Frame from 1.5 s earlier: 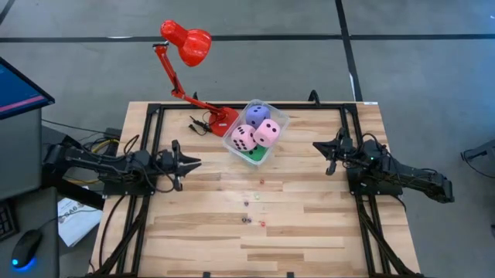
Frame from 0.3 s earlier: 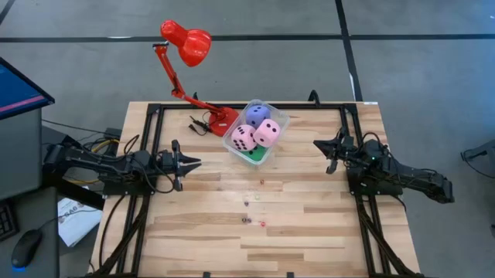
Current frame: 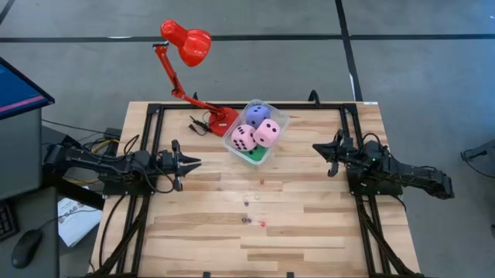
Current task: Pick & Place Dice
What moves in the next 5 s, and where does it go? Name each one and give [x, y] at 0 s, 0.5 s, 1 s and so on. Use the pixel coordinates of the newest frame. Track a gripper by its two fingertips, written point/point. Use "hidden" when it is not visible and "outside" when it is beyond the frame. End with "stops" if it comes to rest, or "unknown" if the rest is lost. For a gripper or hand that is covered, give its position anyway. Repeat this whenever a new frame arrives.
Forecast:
right gripper: [313, 144]/[312, 147] [308, 148]/[308, 150] [303, 152]/[303, 154] [298, 157]/[298, 159] [292, 164]/[292, 167] [285, 169]/[285, 172] [276, 171]/[276, 173] [268, 171]/[267, 176] [266, 170]/[265, 180] [264, 172]/[262, 183] [261, 174]/[259, 186]

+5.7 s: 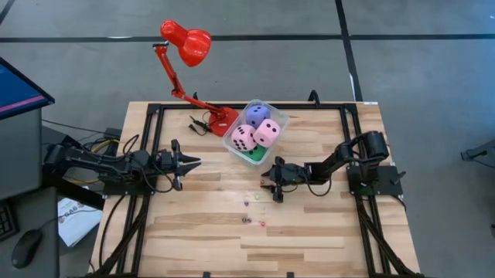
small red die: [262, 182] [262, 182] [262, 181] [262, 181] [264, 176] [270, 162] [283, 138] [288, 122] [282, 117] hidden hidden
right gripper: [261, 175]/[260, 186] [261, 178]/[260, 185] [261, 178]/[260, 184] [261, 178]/[260, 184] [262, 174]/[261, 179] [269, 160]/[268, 164] [283, 136]/[281, 140] [288, 119]/[286, 123] [282, 115]/[279, 119] [284, 113]/[279, 119] [288, 114]/[281, 120]

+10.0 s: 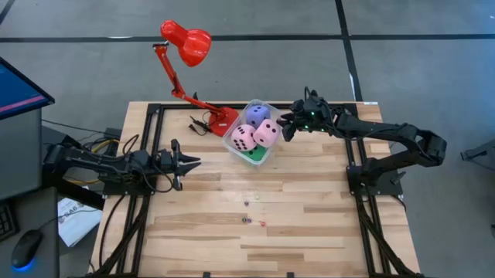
left gripper: [201, 160]/[201, 164] [195, 154]/[196, 158] stops
right gripper: [280, 116]/[276, 122] [279, 112]/[274, 120] [275, 112]/[270, 119] [271, 113]/[267, 121] [269, 112]/[264, 118] [269, 112]/[264, 119] [271, 111]/[267, 117] [276, 116]/[273, 121] [282, 124]/[279, 126] [280, 123]/[278, 127] [286, 122]/[284, 126]

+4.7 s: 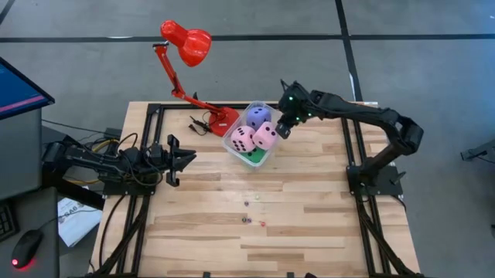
clear plastic container: [255, 134] [261, 135] [264, 135] [264, 135] [264, 135] [268, 137] [271, 140] [276, 142] [283, 143] [288, 142] [293, 141]
large purple die: [258, 119] [264, 119] [268, 119] [268, 119] [268, 119] [268, 121] [268, 123] [268, 126] [270, 128] [273, 130] [275, 130]
large pink die: [244, 139] [249, 139] [252, 138] [252, 138] [253, 139] [255, 144] [259, 147] [265, 152] [275, 154] [283, 151] [292, 151]
large pink die: [266, 136] [271, 136] [275, 136] [275, 136] hidden hidden [284, 137] hidden hidden hidden [302, 131]
large green die: [254, 151] [259, 152] [261, 152] [261, 152] [262, 153] [267, 155] [273, 157] [281, 159] [292, 158] [298, 156] [302, 158]
right gripper: [279, 124]/[276, 128] [291, 120]/[289, 124] [290, 124]/[288, 127] [273, 140]/[271, 143] [271, 152]/[269, 155] [277, 152]/[275, 155] [283, 156]/[282, 159] [290, 156]/[289, 159] [299, 153]/[299, 156] [306, 147]/[306, 150] [311, 144]/[309, 147]

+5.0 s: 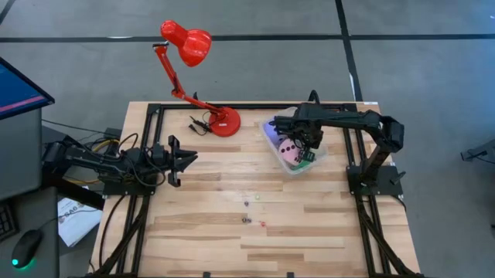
clear plastic container: [293, 141] [294, 141] [294, 141] [294, 142] [294, 141] [292, 139] [292, 136] [291, 129] stops
large purple die: [275, 130] [276, 130] [276, 130] [278, 130] [278, 129] [276, 128] [275, 126] [272, 122] stops
large pink die: [292, 151] [292, 151] [292, 151] [293, 153] [292, 152] [291, 149] [291, 146] [291, 139] stops
large pink die: [302, 131] [302, 131] [302, 131] [305, 133] [304, 132] [302, 130] [301, 126] [298, 117] stops
large green die: [302, 158] [302, 158] [302, 158] [302, 160] [301, 158] [300, 155] [301, 152] [301, 144] stops
right gripper: [311, 144]/[309, 147] [312, 133]/[309, 136] [314, 126]/[312, 128] [317, 152]/[315, 155] [318, 165]/[316, 168] [316, 165]/[314, 168] [315, 160]/[314, 163] [319, 152]/[317, 155] [313, 150]/[312, 152] [311, 153]/[311, 155] [313, 156]/[312, 159]

